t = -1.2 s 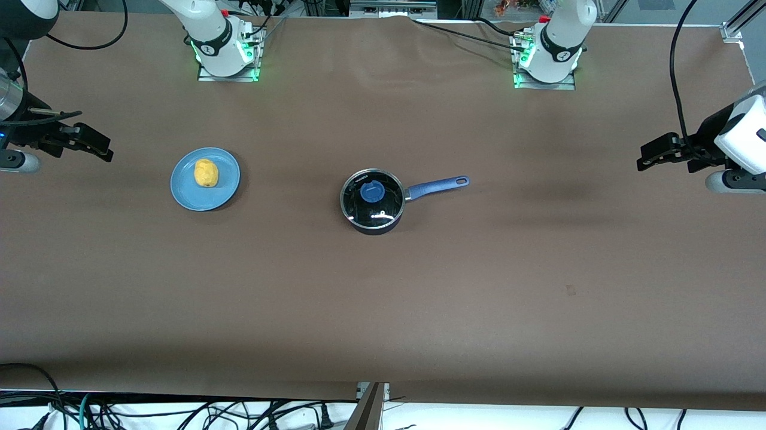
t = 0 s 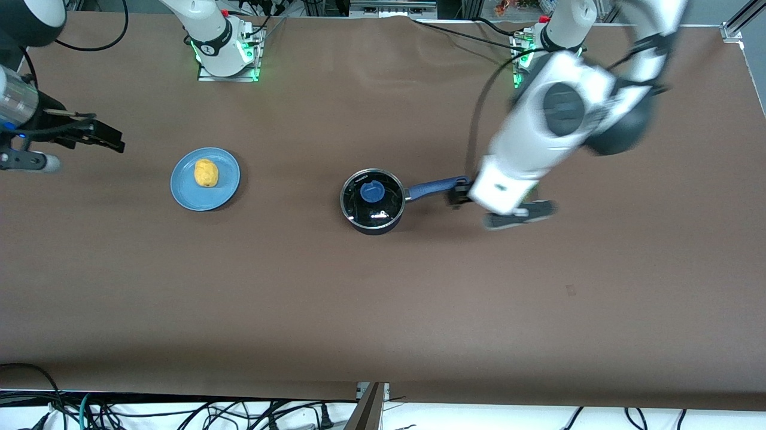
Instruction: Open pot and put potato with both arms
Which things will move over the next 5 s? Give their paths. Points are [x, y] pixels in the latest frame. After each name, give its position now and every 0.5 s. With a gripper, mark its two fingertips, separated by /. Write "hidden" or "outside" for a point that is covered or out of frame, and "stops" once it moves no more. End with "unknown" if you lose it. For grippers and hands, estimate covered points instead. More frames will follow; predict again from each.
yellow potato: [206, 173] [206, 173] [206, 173] [206, 173] [206, 173] [204, 173] [196, 174] [263, 190] [330, 206] [363, 210] [375, 207]
glass lid with blue knob: [372, 198] [372, 198] [372, 198] [372, 198] [373, 199] [382, 204] [458, 241] [512, 245] [565, 250] [580, 251] [580, 251]
robot's left gripper: [450, 205]/[488, 196] [378, 212]/[411, 200] [359, 206]/[390, 194] [357, 202]/[385, 190] [362, 202]/[382, 193] [366, 203]/[388, 194] [457, 246]/[482, 242] [562, 254]/[586, 258] [578, 251]/[599, 257] [573, 248]/[603, 255] [600, 223]/[636, 229]
robot's right gripper: [78, 145]/[122, 149] [132, 163]/[171, 164] [161, 173]/[196, 172] [185, 176]/[216, 173] [192, 177]/[221, 174] [198, 176]/[217, 173] [178, 172]/[199, 169] [205, 168]/[229, 168] [319, 192]/[340, 198] [361, 208]/[380, 214] [366, 202]/[385, 207]

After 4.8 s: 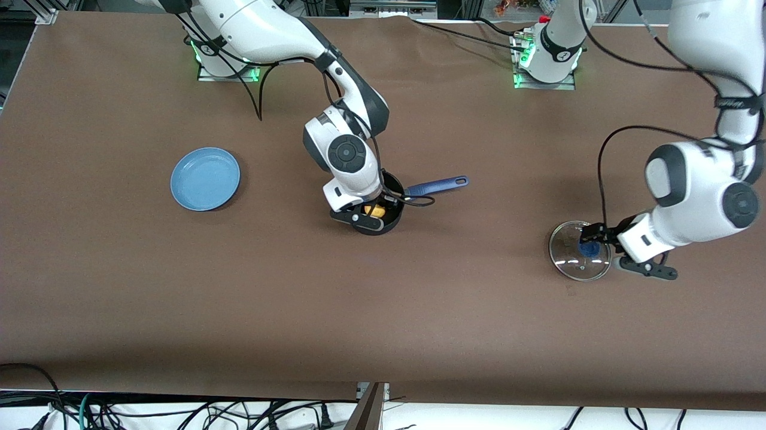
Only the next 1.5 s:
robot's left gripper: [582, 240]/[615, 248] [628, 198]/[670, 201] [651, 176]/[696, 176] [650, 176]/[694, 173]
robot's right gripper: [367, 203]/[386, 208] [362, 201]/[387, 208] [329, 196]/[362, 206] [206, 197]/[248, 203]

